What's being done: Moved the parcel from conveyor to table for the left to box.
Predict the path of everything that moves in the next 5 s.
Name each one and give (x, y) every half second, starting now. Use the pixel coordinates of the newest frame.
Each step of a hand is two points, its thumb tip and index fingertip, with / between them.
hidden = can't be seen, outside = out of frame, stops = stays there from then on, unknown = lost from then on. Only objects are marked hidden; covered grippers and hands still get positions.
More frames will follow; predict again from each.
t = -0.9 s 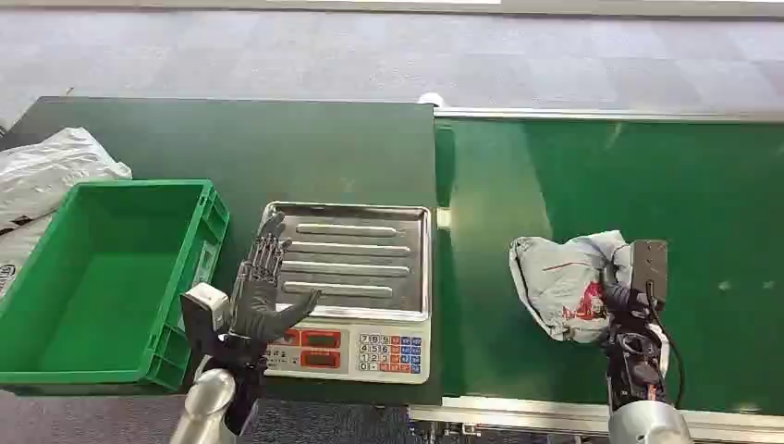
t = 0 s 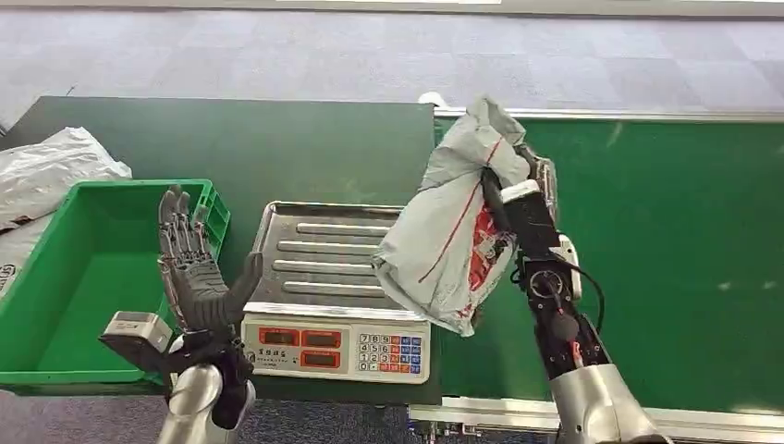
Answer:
grey plastic parcel with red print: (451, 222) (387, 265) (376, 286) (383, 277) (390, 267) (391, 267) (393, 266) (403, 264) (408, 272) (404, 276) (403, 277)
left robot hand: (257, 254)/(185, 193) (261, 253)/(189, 188) (271, 245)/(197, 179) (290, 251)/(224, 178) (310, 258)/(250, 178) (320, 263)/(263, 178) (370, 291)/(379, 233) (396, 293)/(416, 249) (398, 288)/(405, 259) (324, 246)/(331, 237) (320, 252)/(322, 221)
right robot hand: (486, 172)/(519, 147) (402, 204)/(414, 183) (379, 216)/(390, 196) (401, 226)/(426, 191) (423, 237)/(463, 185) (426, 233)/(469, 177) (469, 205)/(537, 149) (487, 203)/(563, 149) (495, 209)/(571, 159) (499, 207)/(577, 158) (501, 199)/(578, 150)

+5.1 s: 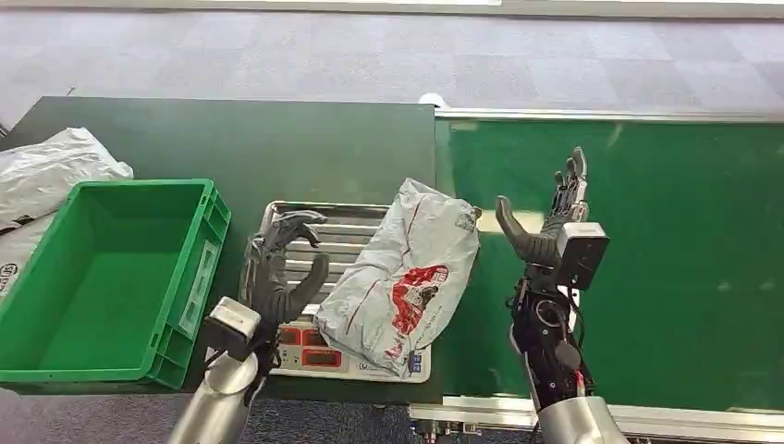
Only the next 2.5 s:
grey plastic parcel with red print: (403, 277) (403, 277) (407, 267) (412, 255) (388, 220) (234, 185)
left robot hand: (323, 256)/(325, 218) (412, 341)/(425, 255) (423, 309)/(440, 266) (416, 300)/(428, 272) (391, 272)/(386, 242) (280, 246)/(268, 222)
right robot hand: (501, 197)/(578, 148) (500, 199)/(577, 148) (500, 201)/(575, 151) (507, 205)/(584, 158) (515, 208)/(593, 163) (524, 223)/(605, 179)

